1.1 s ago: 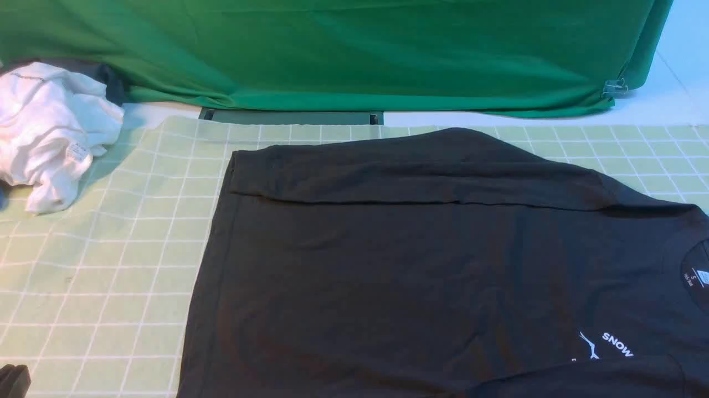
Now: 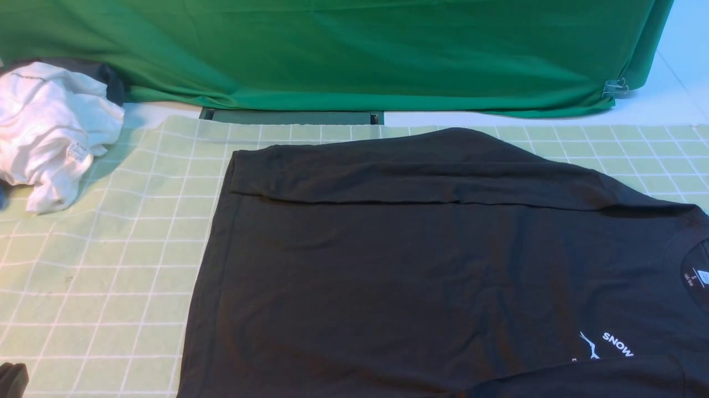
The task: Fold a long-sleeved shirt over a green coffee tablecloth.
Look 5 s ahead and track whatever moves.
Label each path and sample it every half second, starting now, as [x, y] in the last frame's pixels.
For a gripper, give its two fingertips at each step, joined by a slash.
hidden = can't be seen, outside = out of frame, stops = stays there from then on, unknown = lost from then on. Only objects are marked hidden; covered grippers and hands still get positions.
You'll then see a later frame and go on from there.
robot's left gripper: outside outside outside outside [252, 357]/[253, 358] outside outside outside outside outside [216, 392]/[217, 392]
robot's right gripper: outside outside outside outside [615, 290]/[616, 289] [548, 314]/[549, 312] [546, 312]/[548, 309] [552, 326]/[554, 324] [551, 325]/[554, 322] [551, 325]/[554, 322] [547, 317]/[551, 313]

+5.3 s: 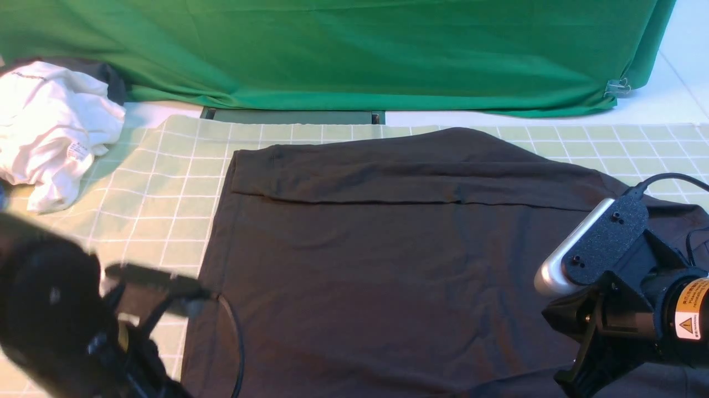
robot's left gripper: outside outside outside [183, 250]/[185, 251] [201, 285]/[203, 286] [196, 304]/[198, 305] outside [164, 292]/[217, 302] [206, 150]/[243, 147] [226, 167]/[253, 166] [246, 165]/[248, 165]
robot's right gripper: [547, 317]/[551, 312] [546, 314]/[550, 310] [545, 314]/[550, 309] [546, 311]/[551, 306] [549, 307]/[555, 300] [553, 317]/[560, 307] [552, 318]/[560, 309] [566, 353]/[574, 344] [561, 346]/[569, 336] [551, 325]/[559, 316] [548, 321]/[557, 312]

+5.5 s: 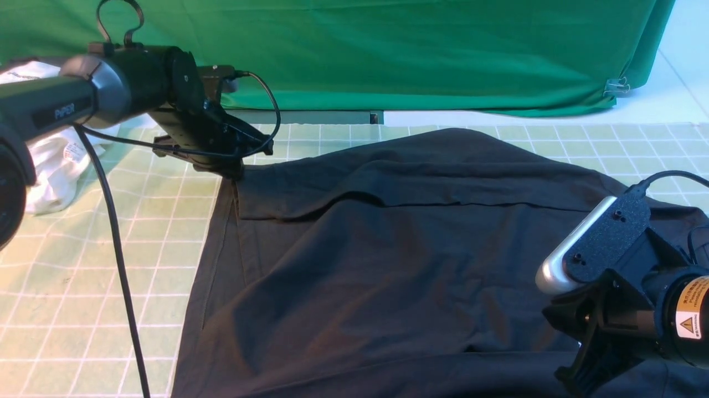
robot's left gripper: [240, 166]/[245, 165] [232, 171]/[254, 169] [232, 127]/[232, 127] [229, 157]/[246, 156] [231, 158]/[249, 155] [237, 168]/[249, 167] [236, 137]/[237, 137] [210, 126]/[223, 129] [209, 200]/[236, 201] [224, 224]/[237, 224] [228, 218]/[235, 218]

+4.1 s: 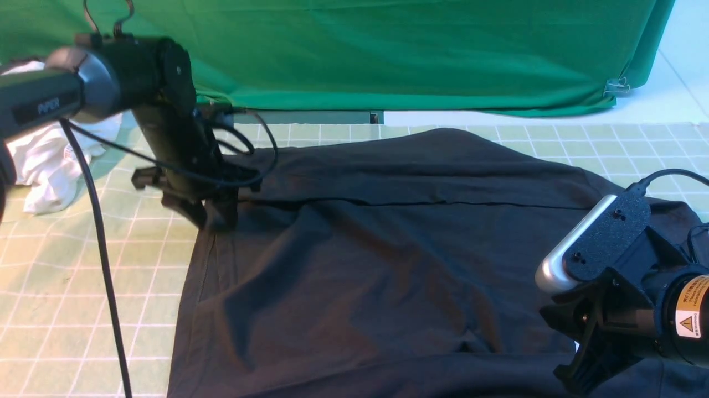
robot's left gripper: [215, 216]/[240, 216] [226, 222]/[236, 222] [228, 208]/[235, 208] [213, 202]/[214, 202] [217, 227]/[240, 226] [233, 217]/[233, 217] [212, 208]/[212, 208] [215, 225]/[245, 224] [233, 228]/[234, 228] [207, 210]/[207, 210] [210, 219]/[220, 219]

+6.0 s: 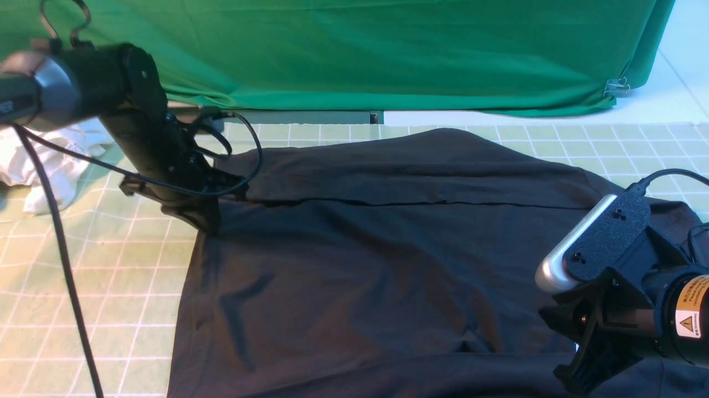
black long-sleeved shirt: [436, 287] [434, 287] [434, 287] [434, 287] [434, 287] [434, 287] [434, 287] [432, 287] [425, 284] stops
robot's left gripper: [222, 221]/[222, 221] [200, 208]/[202, 208] [180, 215]/[213, 216] outside outside outside outside outside outside [148, 226]/[149, 227] [214, 218]/[215, 219]
robot's right gripper: [543, 316]/[556, 302] [542, 316]/[556, 301] [542, 316]/[556, 301] [551, 344]/[558, 337] outside outside outside outside outside outside outside

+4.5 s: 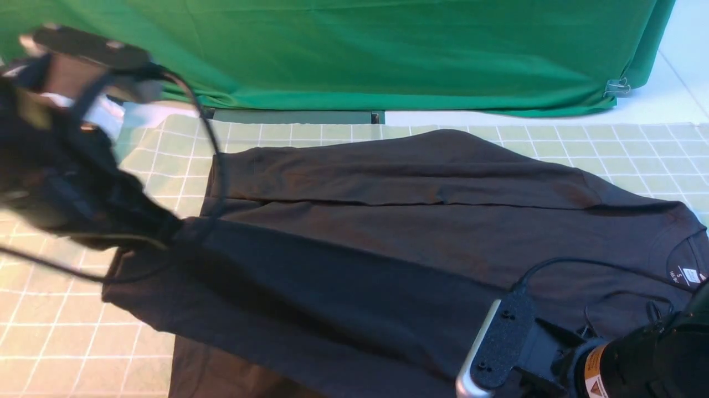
robot's left gripper: [148, 226]/[149, 227] [214, 218]/[215, 219] [188, 219]/[189, 219] [193, 201]/[195, 201] [213, 196]/[214, 196] [214, 193]/[216, 194] [207, 201]/[208, 202] [221, 189]/[225, 190] [173, 204]/[215, 213] [198, 354]/[233, 357] [201, 380]/[235, 384]
robot's right gripper: outside outside outside [536, 374]/[542, 367] [645, 310]/[683, 304] [617, 332]/[623, 330] [644, 291]/[648, 290] [643, 289]/[657, 287] [596, 313]/[618, 301] outside outside

